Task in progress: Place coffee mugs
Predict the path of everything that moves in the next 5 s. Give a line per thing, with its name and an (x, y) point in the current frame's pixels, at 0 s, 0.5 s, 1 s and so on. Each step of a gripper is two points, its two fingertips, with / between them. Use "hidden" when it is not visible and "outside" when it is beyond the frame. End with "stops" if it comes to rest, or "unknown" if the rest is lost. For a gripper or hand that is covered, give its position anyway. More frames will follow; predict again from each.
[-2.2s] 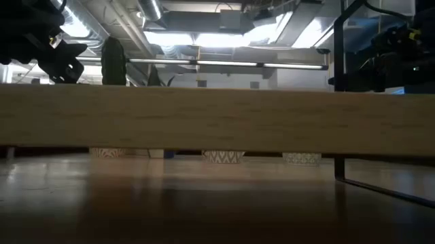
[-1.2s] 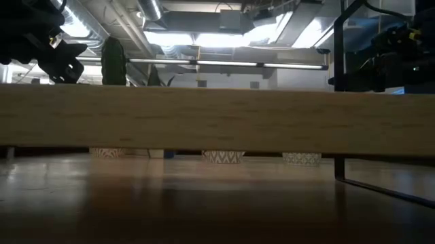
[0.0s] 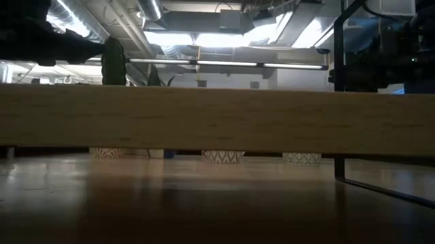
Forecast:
orange patterned mug: (107, 142) (107, 142) (107, 142) (107, 142) (107, 142) (105, 142) (102, 142) (99, 141) (124, 58) hidden hidden
left gripper: (107, 47)/(103, 45) (102, 37)/(89, 20) (94, 27)/(81, 5) (83, 17)/(83, 3) (99, 35)/(104, 26) (110, 68)/(114, 61) (104, 98)/(109, 92) (99, 129)/(104, 124) (129, 41)/(134, 37) outside outside

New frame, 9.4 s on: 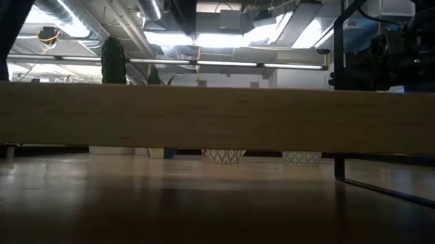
blue and white mug: (162, 143) (162, 143) (162, 143) (164, 143) hidden (165, 8) hidden (129, 5) (78, 11) (68, 21) (64, 30)
left gripper: (188, 36)/(192, 26) (184, 95)/(188, 89) (173, 127)/(177, 126) (170, 132)/(173, 130) (164, 99)/(168, 95) outside outside outside outside outside outside

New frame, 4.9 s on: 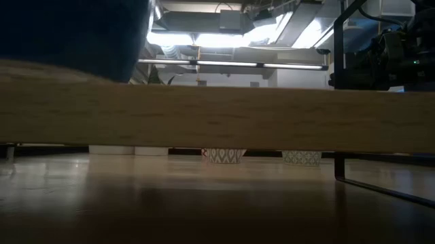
left gripper: outside outside outside outside outside outside outside (243, 49)/(241, 39) (225, 102)/(227, 97) (218, 123)/(221, 121) (215, 131)/(218, 129)
right gripper: (328, 83)/(330, 76) (328, 83)/(330, 76) (328, 83)/(330, 76) (328, 84)/(330, 76) (328, 84)/(330, 77) (328, 84)/(330, 77) (328, 84)/(330, 77) (328, 84)/(330, 77) (328, 84)/(330, 77) (327, 89)/(330, 85) (317, 85)/(319, 82)

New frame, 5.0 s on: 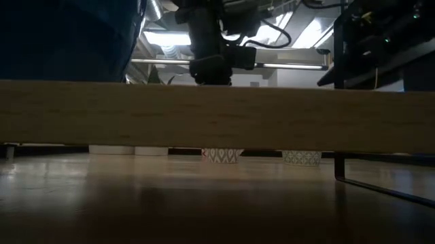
gray diamond-patterned mug: (222, 144) (194, 79) hidden hidden hidden hidden hidden hidden hidden hidden hidden
left gripper: (215, 131)/(218, 129) (198, 77)/(200, 74) outside outside outside outside outside outside outside outside (285, 73)/(292, 67)

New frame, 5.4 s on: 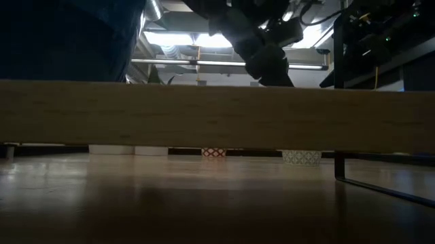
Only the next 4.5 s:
pale green patterned mug: (302, 146) (298, 142) (294, 139) (278, 115) (261, 75) (250, 45) (240, 38) (244, 28) (268, 15) (292, 2)
yellow and white mug: hidden hidden (298, 145) (298, 145) (298, 145) (288, 145) (265, 145) (250, 144) stops
left gripper: (293, 104)/(300, 100) (290, 117)/(296, 114) (286, 131)/(292, 128) (276, 110)/(282, 107) (264, 73)/(269, 70) (254, 41)/(259, 39) (245, 33)/(250, 31) (240, 28)/(245, 26) outside outside
right gripper: (319, 86)/(322, 83) (319, 93)/(322, 90) (318, 99)/(322, 96) (325, 114)/(331, 111) (320, 126)/(327, 123) (299, 135)/(307, 134) (274, 136)/(282, 136) (266, 127)/(274, 128) (286, 104)/(292, 104) (307, 81)/(310, 81)

